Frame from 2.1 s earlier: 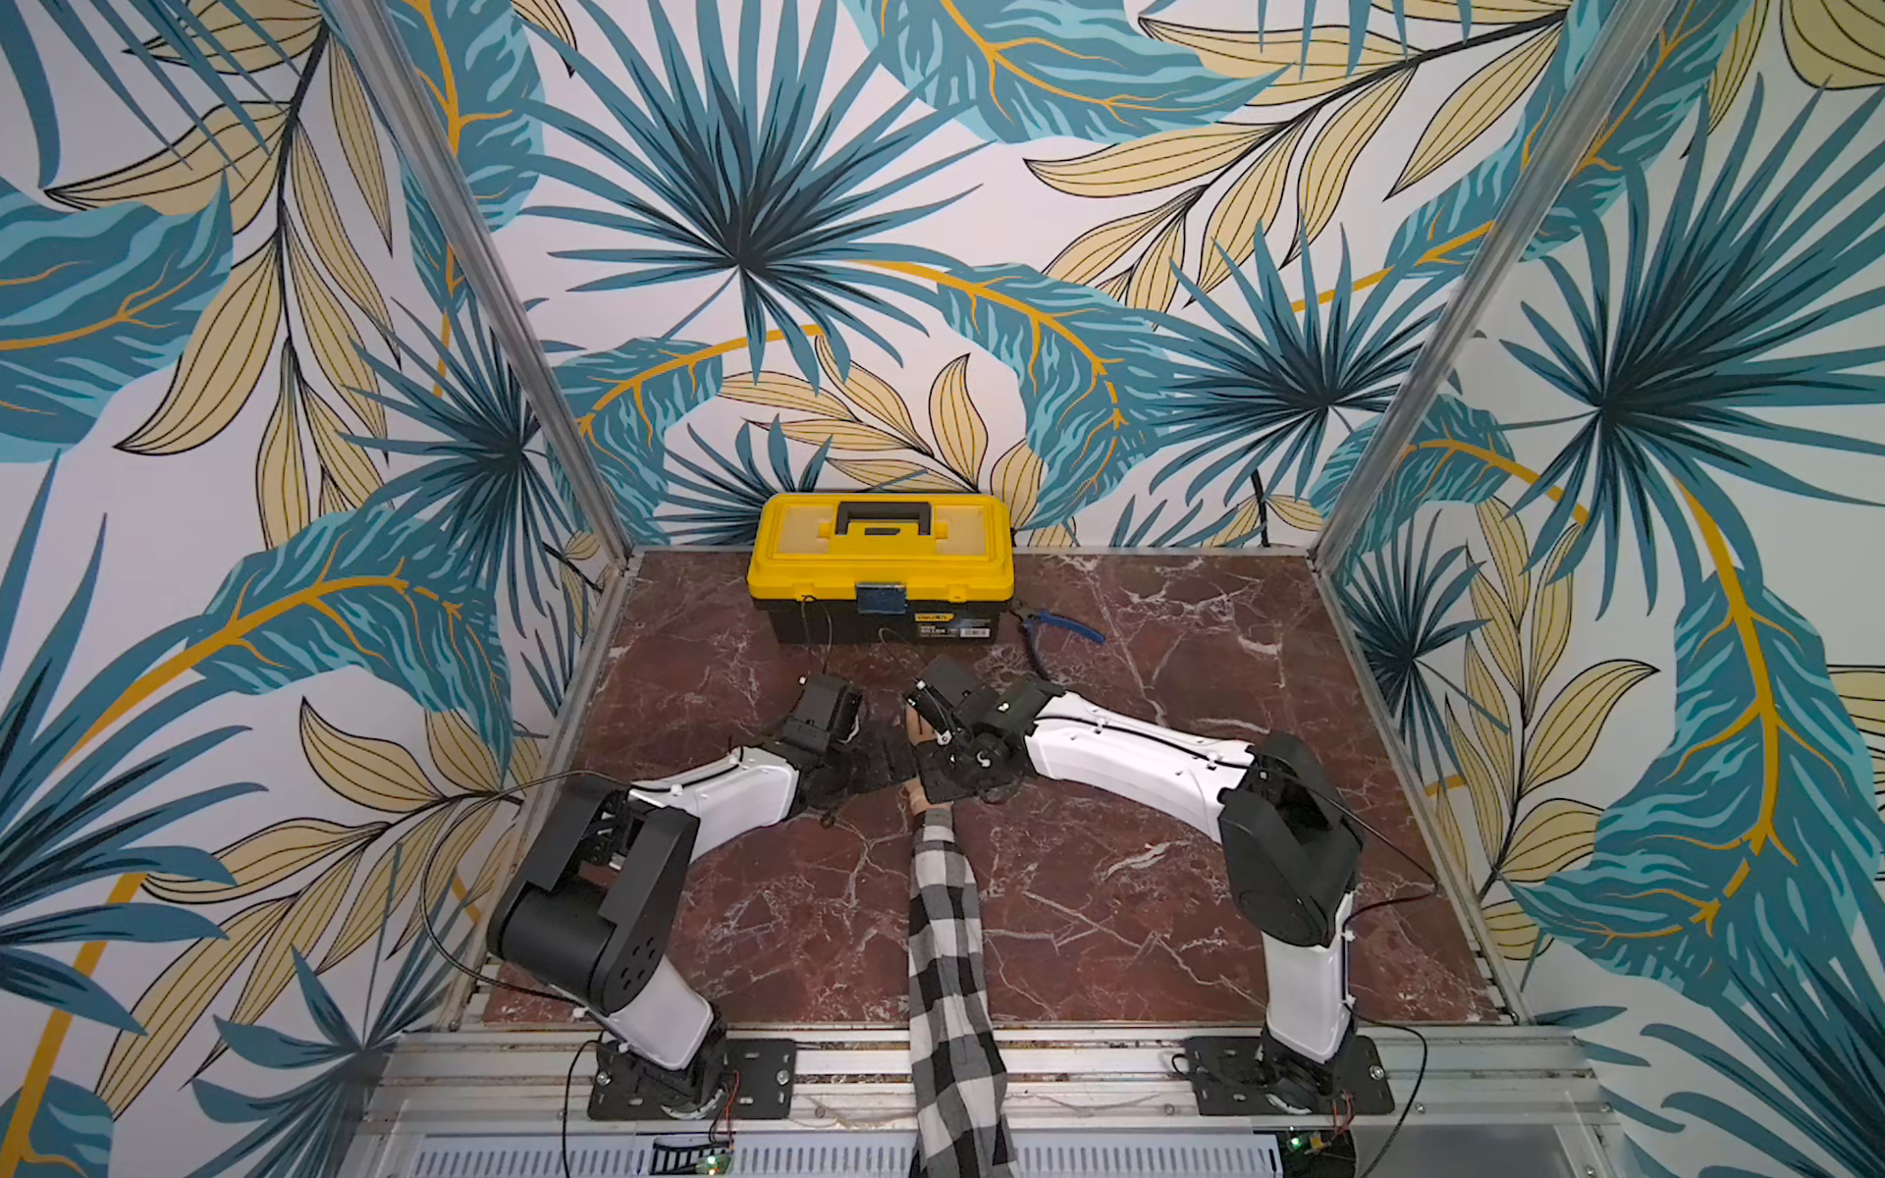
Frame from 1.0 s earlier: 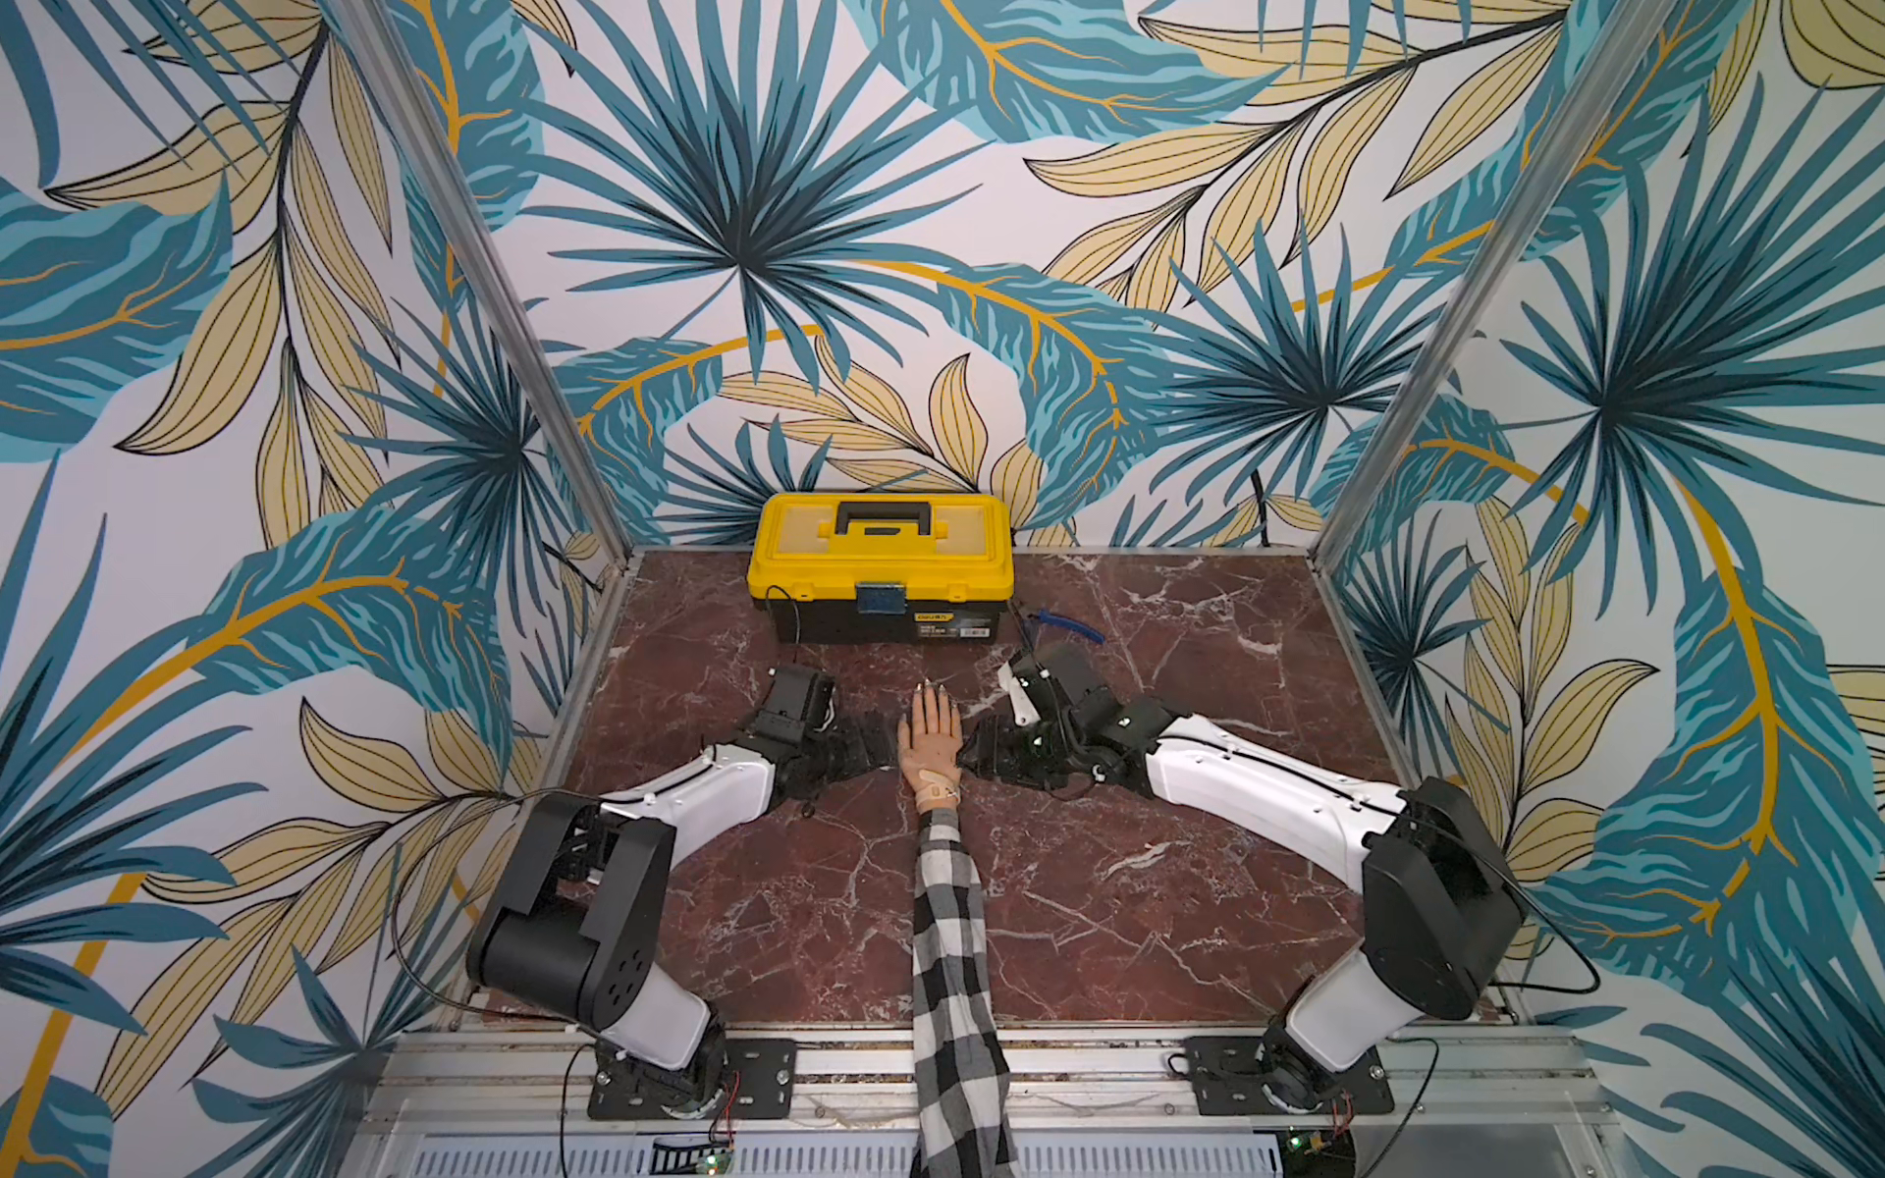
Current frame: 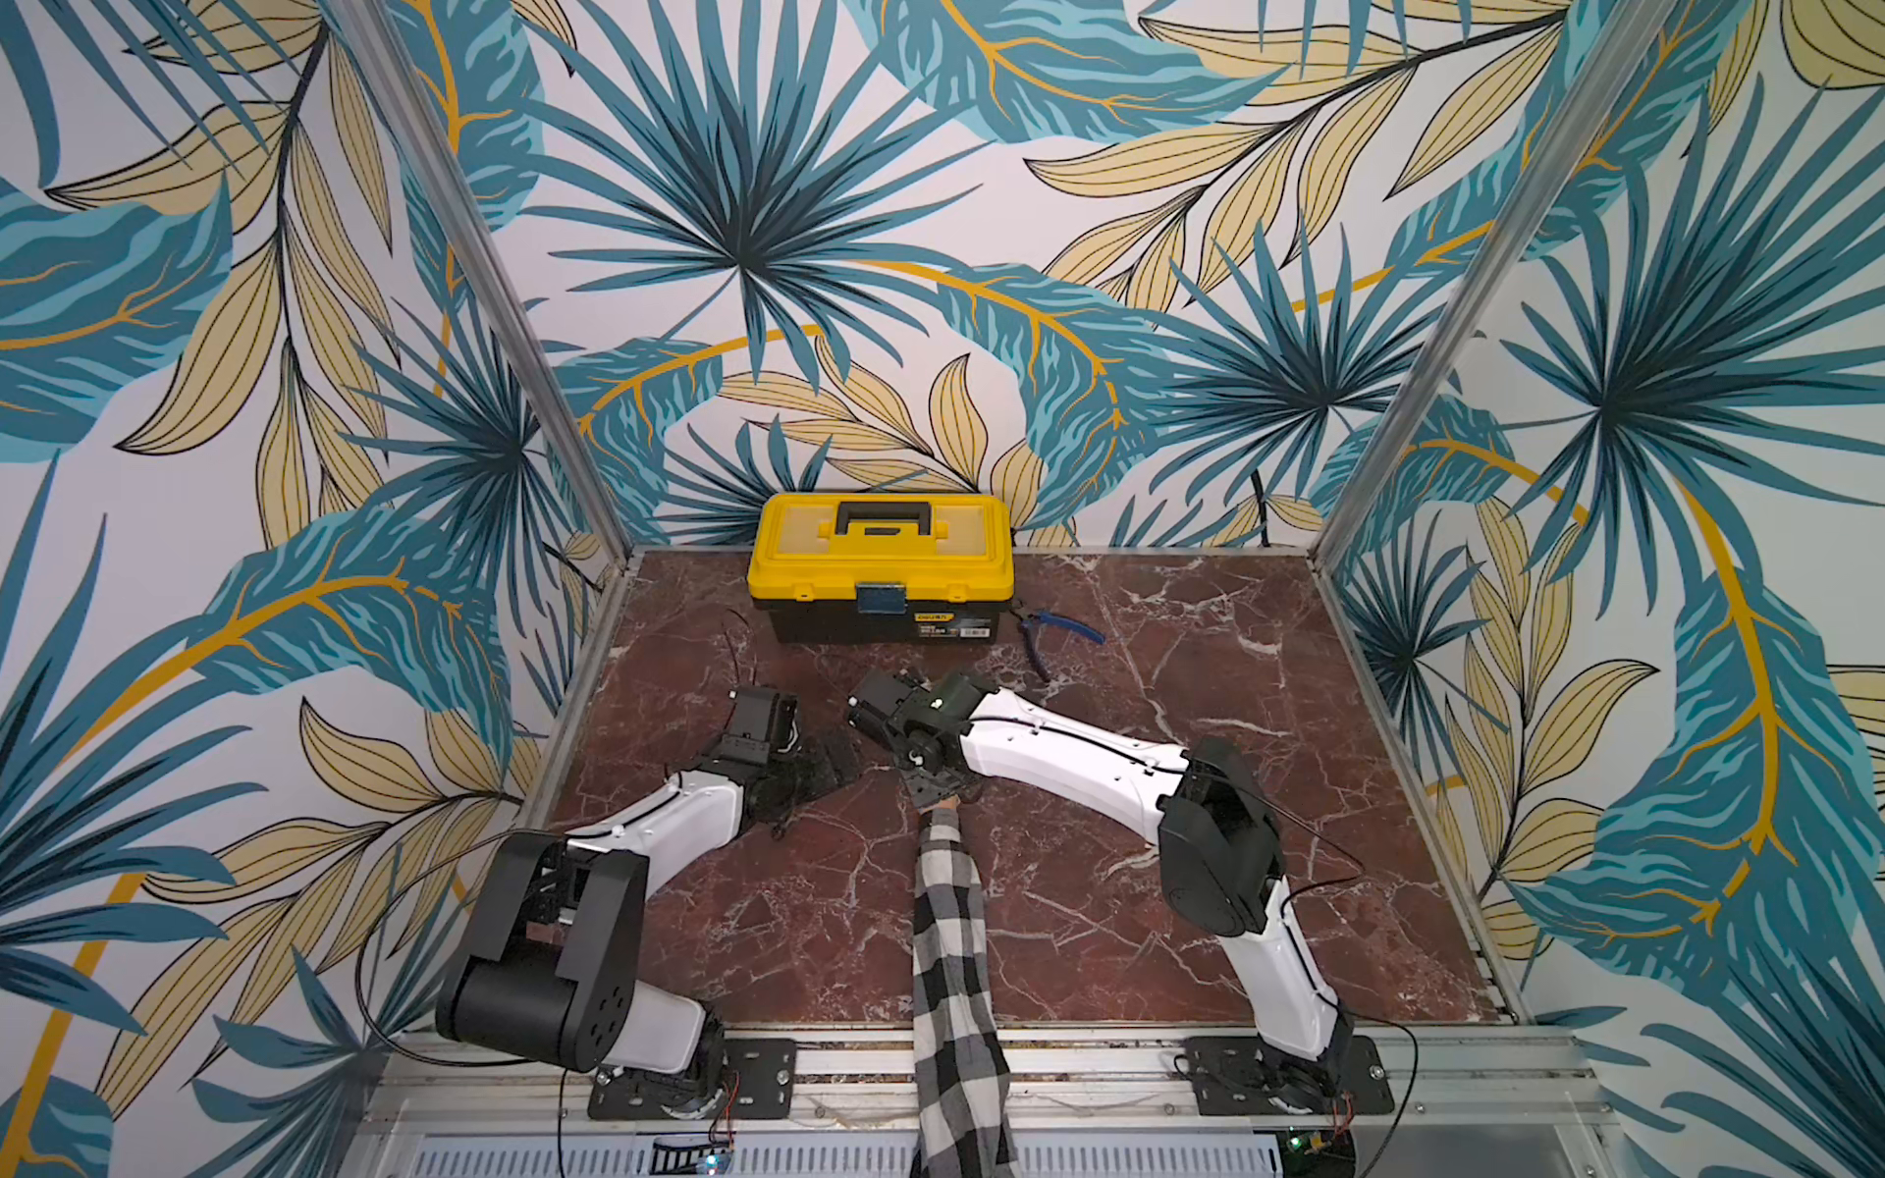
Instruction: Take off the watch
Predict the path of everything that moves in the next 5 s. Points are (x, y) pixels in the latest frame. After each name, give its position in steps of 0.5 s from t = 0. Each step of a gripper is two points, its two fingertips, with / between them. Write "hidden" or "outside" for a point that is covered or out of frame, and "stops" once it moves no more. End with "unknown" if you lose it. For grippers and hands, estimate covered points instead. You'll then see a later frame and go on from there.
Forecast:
left gripper: (848, 772)/(834, 739) (876, 780)/(863, 746) (904, 792)/(897, 755) (926, 795)/(920, 759) (937, 797)/(931, 762) (942, 798)/(936, 764) (946, 798)/(939, 766) (949, 798)/(945, 770) stops
right gripper: (916, 807)/(904, 783) (920, 809)/(908, 785) (937, 805)/(928, 780) (940, 796)/(936, 774) (943, 789)/(940, 770) (950, 786)/(948, 769) (957, 786)/(957, 769) (967, 792)/(967, 774) stops

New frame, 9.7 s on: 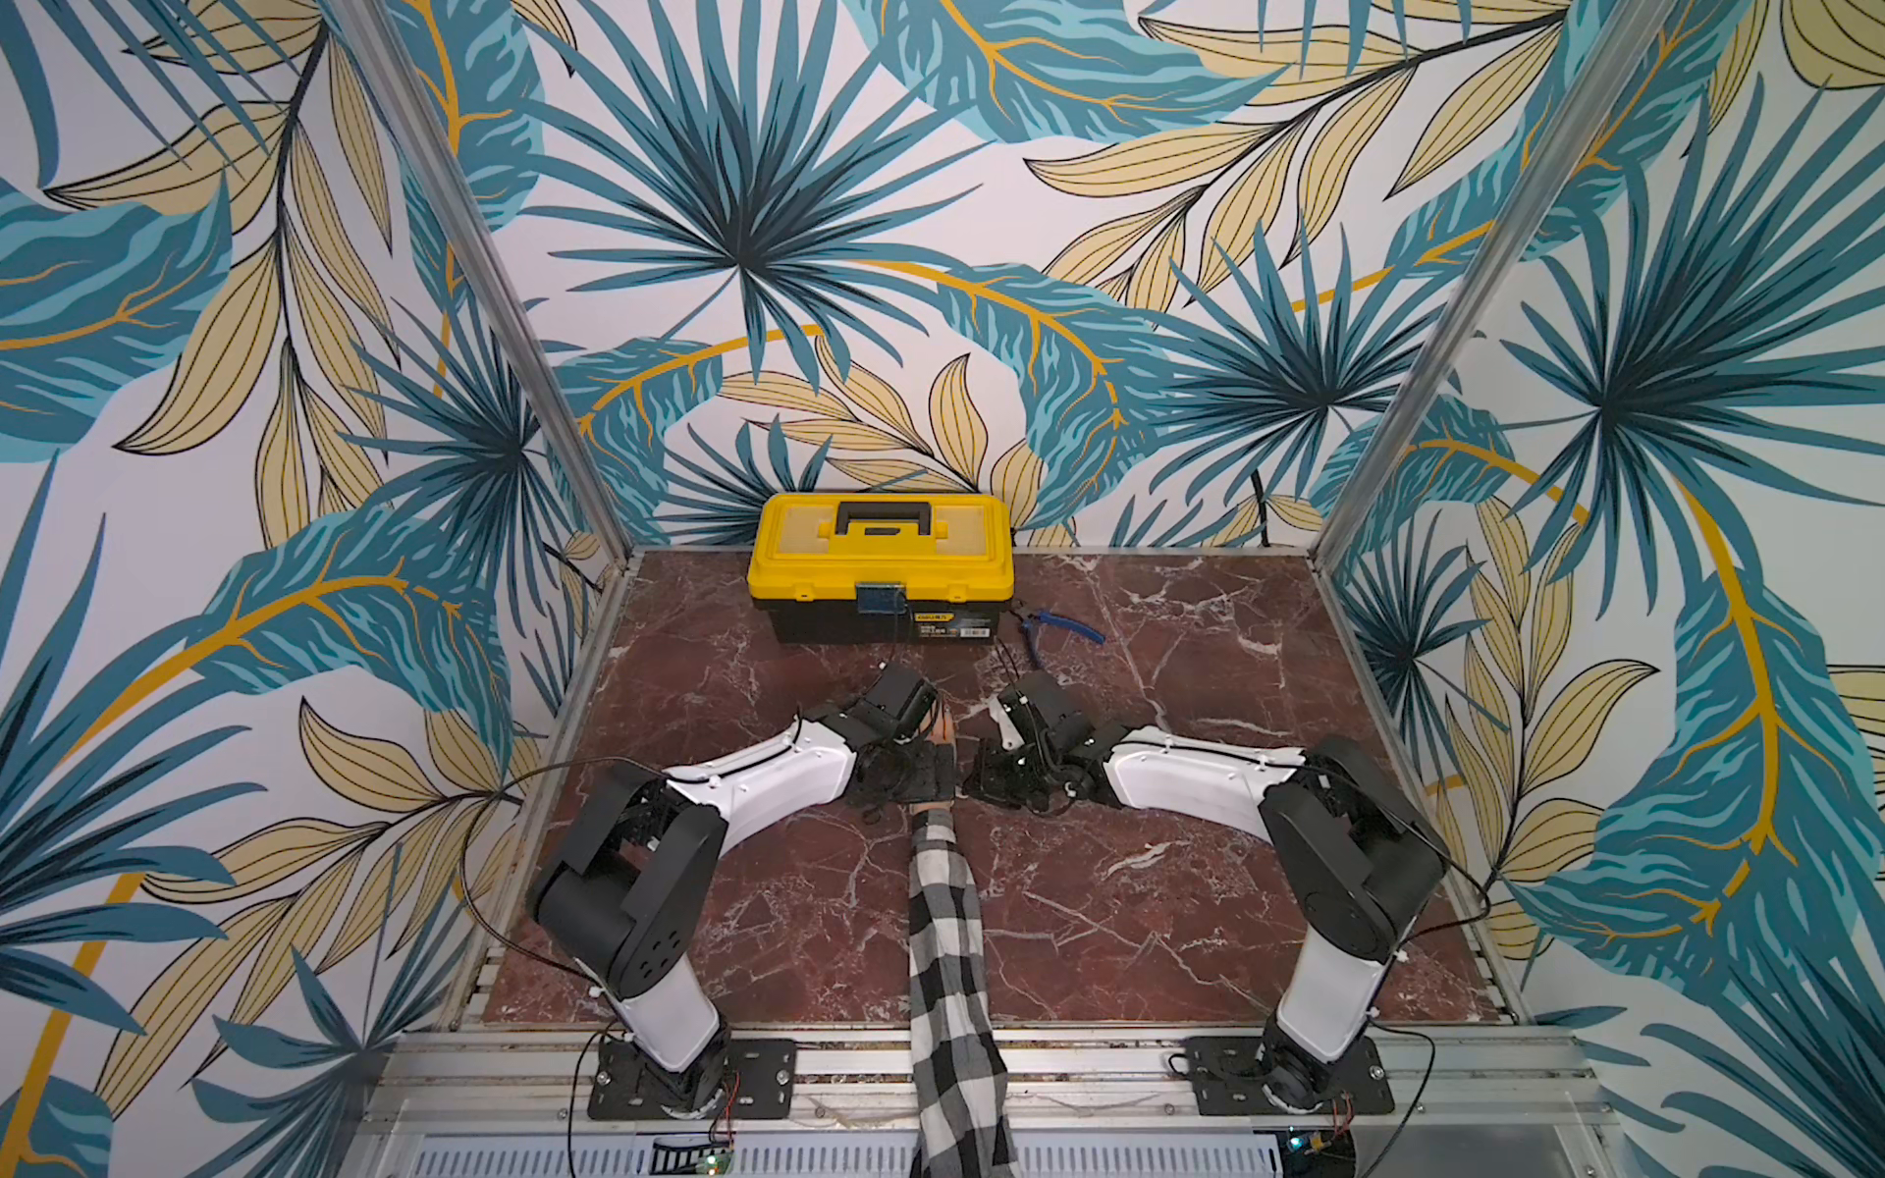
left gripper: (960, 789)/(960, 757) (946, 792)/(946, 760) (936, 790)/(933, 757) (924, 789)/(921, 754) (919, 789)/(916, 754) (919, 789)/(916, 754) (919, 789)/(916, 754) (915, 789)/(912, 754) (908, 784)/(905, 749) (895, 772)/(892, 736) (895, 772)/(892, 736)
right gripper: (963, 792)/(966, 777) (957, 789)/(960, 775) (947, 777)/(953, 765) (948, 751)/(951, 742) (954, 777)/(957, 768) (936, 772)/(939, 766) (933, 774)/(936, 765) (926, 767)/(929, 759) (919, 763)/(922, 754) (938, 780)/(941, 772) (935, 782)/(938, 773)

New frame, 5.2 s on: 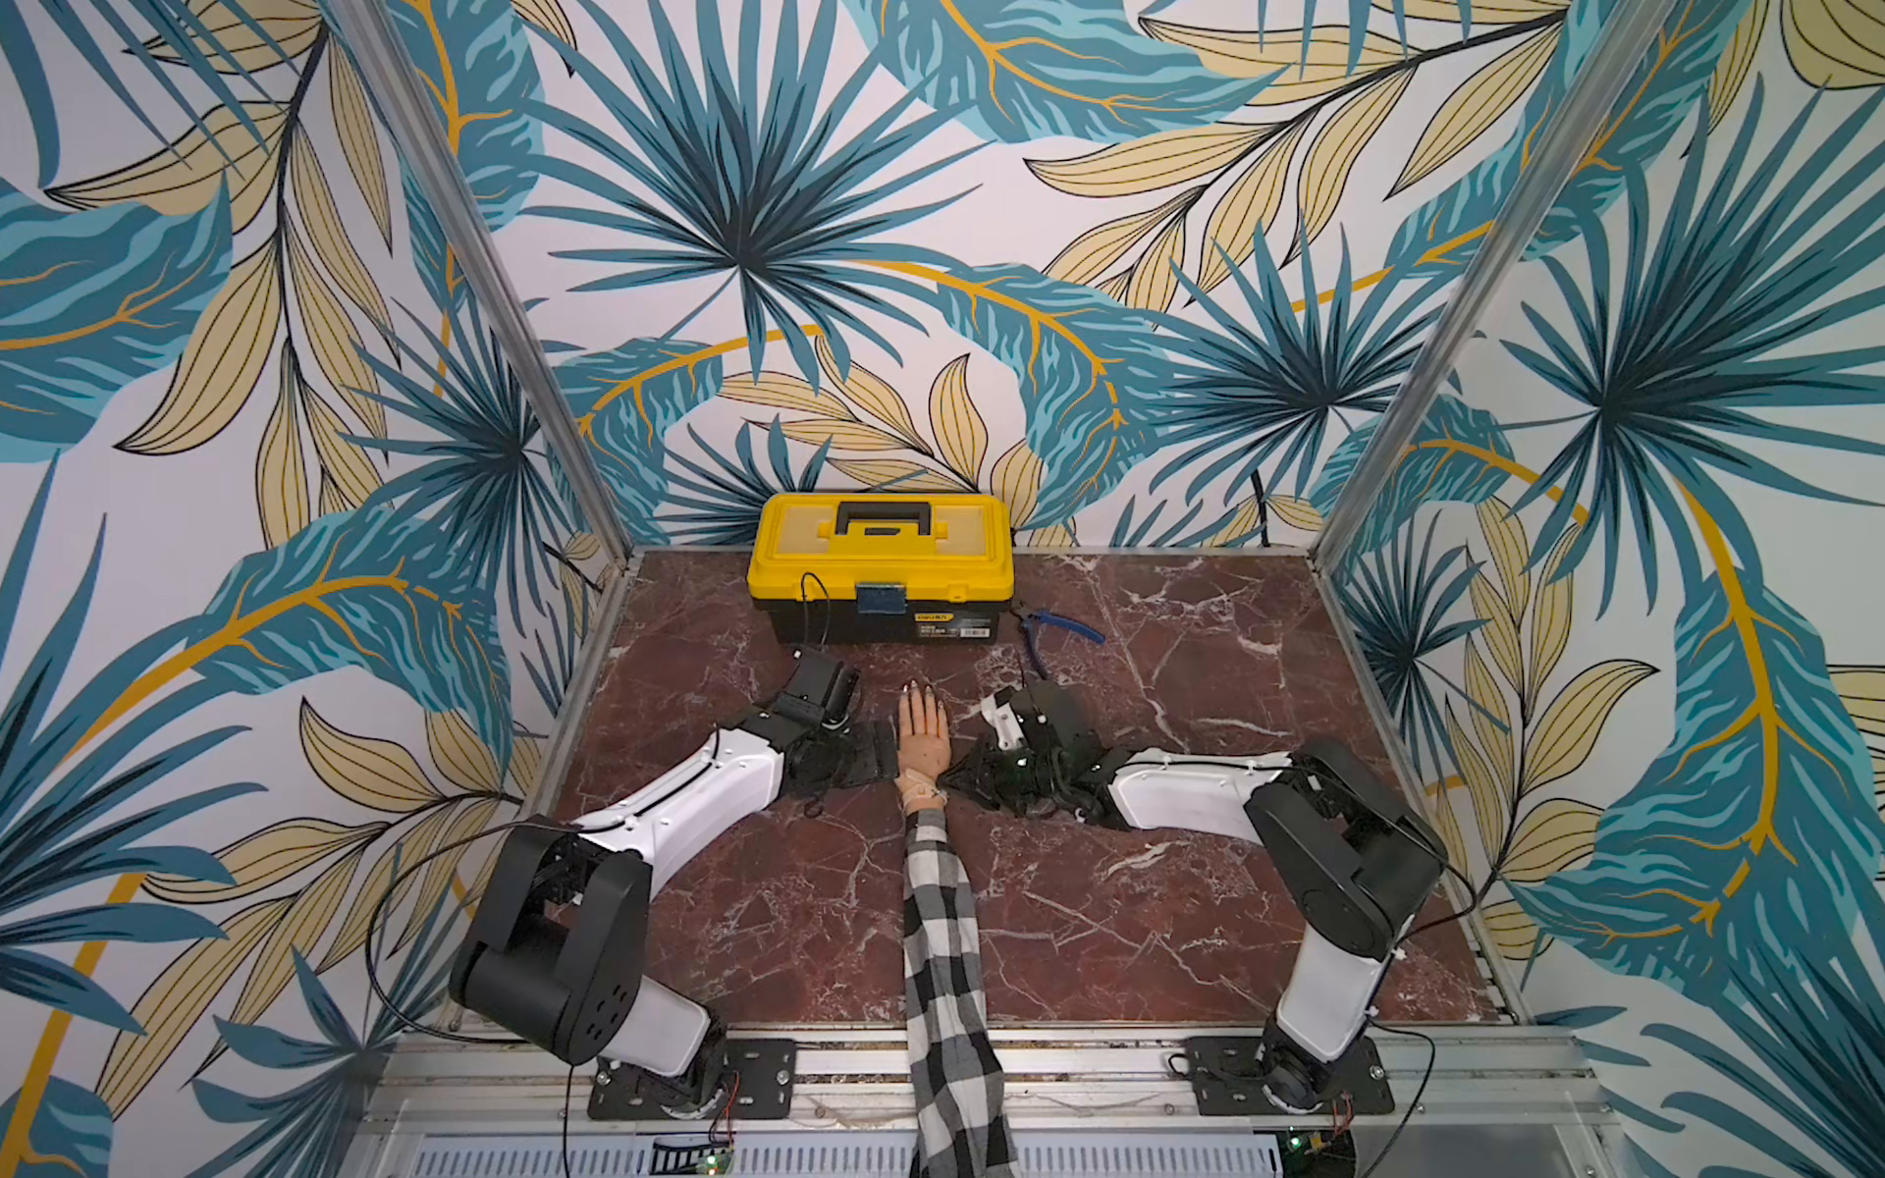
left gripper: (895, 772)/(892, 736) (895, 772)/(892, 736) (893, 772)/(890, 736) (878, 769)/(872, 733) (876, 769)/(870, 733) (882, 772)/(876, 737) (921, 783)/(917, 749) (945, 791)/(942, 762) stops
right gripper: (937, 783)/(939, 775) (924, 776)/(927, 770) (942, 777)/(944, 769) (946, 780)/(951, 766) (942, 793)/(938, 769) (947, 810)/(938, 782) (959, 802)/(959, 779) (959, 791)/(962, 772) (962, 788)/(965, 772) stops

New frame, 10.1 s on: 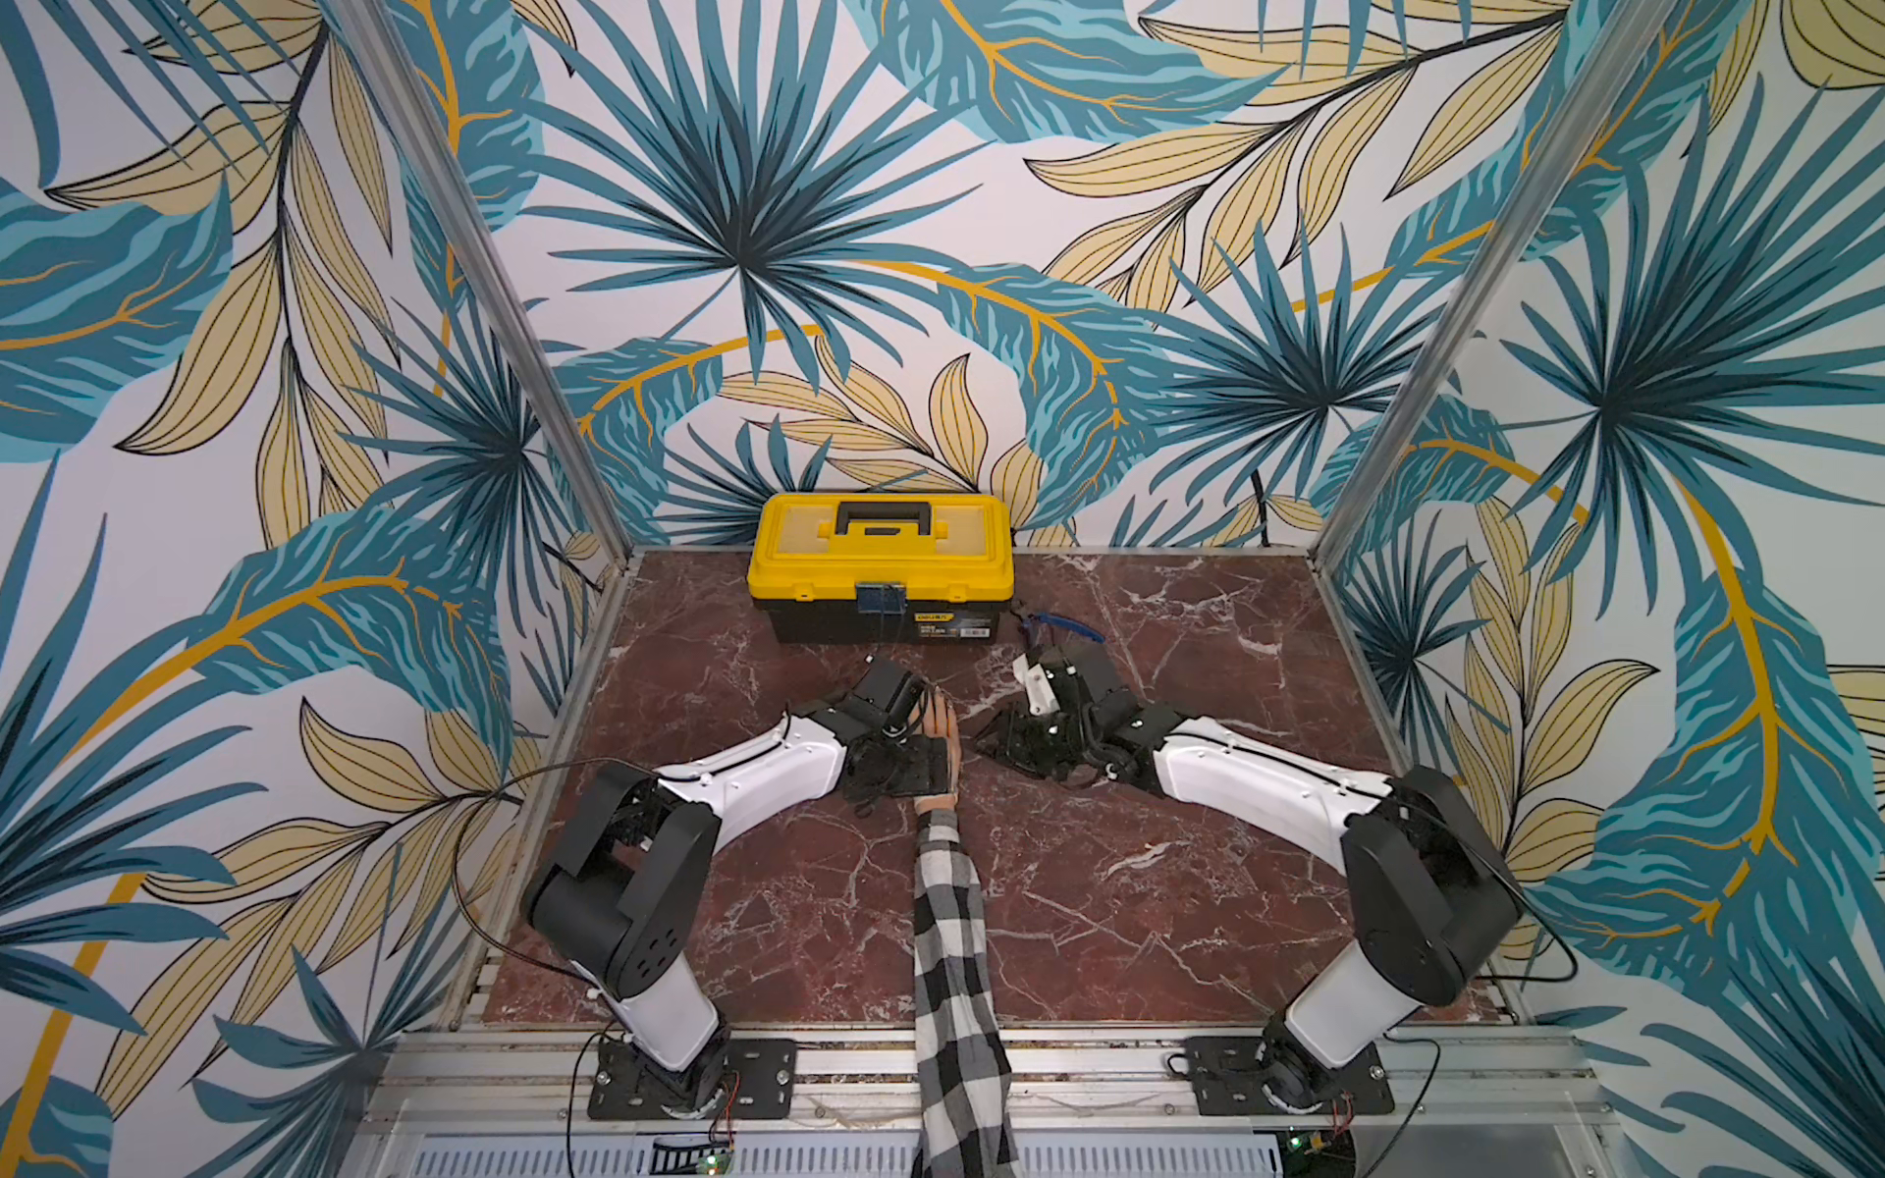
right gripper: (969, 748)/(972, 739) (972, 772)/(975, 763) (953, 769)/(956, 763) (946, 772)/(949, 765) (942, 777)/(946, 769) (941, 784)/(944, 775) (938, 785)/(941, 776) (937, 780)/(939, 771) (945, 775)/(947, 766) (940, 783)/(943, 774) (931, 789)/(934, 780)

